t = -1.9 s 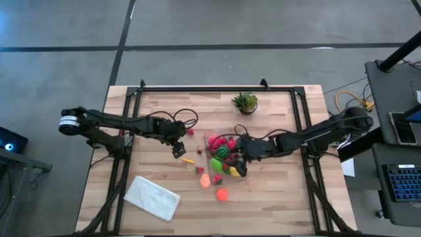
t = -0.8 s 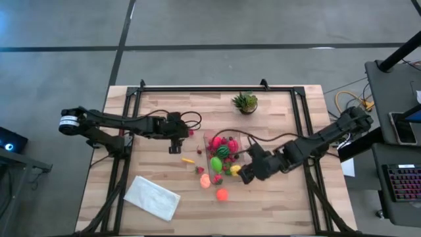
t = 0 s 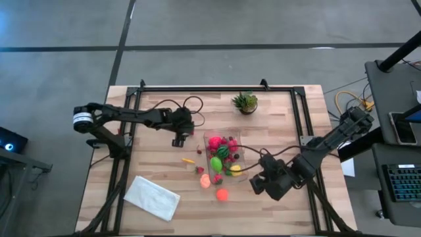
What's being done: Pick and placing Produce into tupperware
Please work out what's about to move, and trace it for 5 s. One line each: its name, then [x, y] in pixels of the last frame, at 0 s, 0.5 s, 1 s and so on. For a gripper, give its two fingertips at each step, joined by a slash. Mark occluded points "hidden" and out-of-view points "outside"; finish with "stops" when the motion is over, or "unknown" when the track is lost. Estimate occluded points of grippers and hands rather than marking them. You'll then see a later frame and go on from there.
small red strawberry: [190, 132] [190, 132] hidden hidden hidden [210, 128] [218, 135] [223, 141] stops
robot's left gripper: [190, 126]/[189, 135] [191, 126]/[189, 134] [192, 127]/[190, 135] [191, 128]/[190, 135] [191, 127]/[190, 132] [202, 120]/[203, 125] [219, 135]/[220, 141] [219, 140]/[223, 149] [196, 157]/[198, 166] [185, 156]/[186, 165] [187, 158]/[187, 167]
robot's right gripper: [250, 179]/[258, 174] [252, 179]/[261, 173] [252, 179]/[260, 174] [252, 179]/[260, 173] [252, 178]/[261, 173] [249, 165]/[258, 160] [260, 153]/[267, 147] [264, 151]/[272, 143] [271, 143]/[279, 135] [266, 152]/[274, 145] [264, 155]/[272, 148]

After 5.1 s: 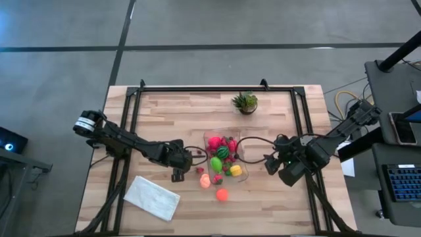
small yellow banana: hidden hidden [189, 161] [189, 161] [192, 159] [200, 147] [212, 153] [222, 170] [224, 174] [227, 177] [228, 178]
robot's left gripper: [186, 158]/[186, 166] [187, 157]/[188, 166] [188, 157]/[189, 165] [188, 158]/[188, 163] [188, 159]/[189, 161] [196, 148]/[196, 148] [214, 142]/[214, 142] [215, 142]/[218, 151] [198, 145]/[198, 155] [198, 146]/[199, 156] [199, 149]/[200, 158]

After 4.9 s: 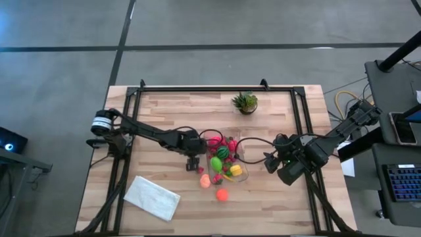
robot's left gripper: [199, 149]/[199, 158] [200, 149]/[200, 154] [199, 150]/[199, 151] [209, 138]/[209, 139] [222, 142]/[224, 148] [211, 141]/[214, 150] [189, 144]/[190, 154] [173, 149]/[174, 158] [169, 150]/[171, 159] stops
robot's right gripper: [264, 153]/[272, 146] [264, 153]/[272, 146] [264, 153]/[273, 146] [264, 153]/[273, 146] [263, 157]/[271, 150] [255, 175]/[261, 168] [235, 203]/[243, 200] [225, 204]/[238, 202] [216, 201]/[231, 199] [215, 195]/[230, 193] [217, 194]/[231, 192]

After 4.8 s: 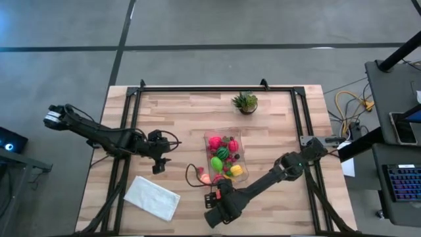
robot's left gripper: [170, 150]/[171, 159] [170, 150]/[171, 159] [170, 150]/[171, 159] [170, 150]/[171, 159] [172, 150]/[173, 159] [179, 154]/[181, 161] [188, 182]/[190, 189] [203, 196]/[206, 204] [213, 203]/[216, 210] [213, 208]/[216, 216] [217, 199]/[222, 204]
robot's right gripper: [217, 194]/[231, 192] [217, 194]/[231, 192] [219, 194]/[229, 192] [217, 198]/[229, 196] [223, 201]/[233, 198] [229, 198]/[239, 197] [228, 187]/[238, 181] [240, 156]/[249, 150] [244, 161]/[253, 154] [244, 161]/[253, 153] [249, 170]/[255, 158]

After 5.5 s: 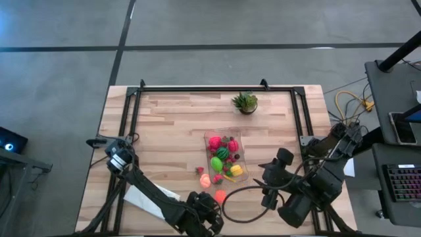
round orange fruit: [220, 196] [220, 196] [221, 196] [225, 195] [225, 195] [226, 195] [226, 194] [230, 196] [236, 188] [233, 168] [233, 163]
robot's left gripper: [217, 206]/[219, 209] [210, 202]/[219, 208] [217, 199]/[224, 208] [218, 197]/[226, 206] [221, 189]/[229, 198] [223, 190]/[230, 200] [222, 190]/[228, 198] [227, 193]/[233, 201] [237, 186]/[242, 196] [230, 161]/[236, 171] [220, 158]/[229, 171]
robot's right gripper: [254, 177]/[258, 165] [253, 175]/[258, 163] [253, 174]/[258, 162] [252, 172]/[258, 161] [252, 172]/[258, 161] [252, 172]/[258, 161] [252, 171]/[257, 160] [252, 171]/[257, 160] [253, 169]/[259, 158] [259, 161]/[265, 151] [260, 163]/[266, 152]

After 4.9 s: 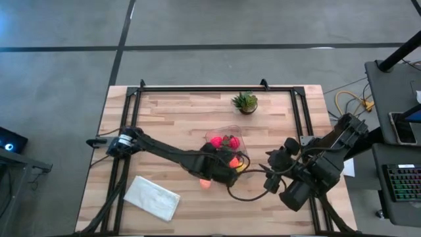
robot's left gripper: [222, 154]/[232, 166] [202, 180]/[211, 190] [201, 183]/[211, 191] [201, 181]/[211, 190] [201, 177]/[212, 185] [201, 175]/[212, 182] [202, 178]/[212, 185] [200, 175]/[210, 182] [202, 177]/[212, 184] [202, 177]/[212, 183] [206, 180]/[213, 185]
robot's right gripper: [260, 164]/[266, 153] [264, 152]/[270, 141] [279, 150]/[283, 139] [260, 172]/[256, 161] [256, 133]/[257, 124] [265, 138]/[266, 130] [265, 142]/[266, 134] stops

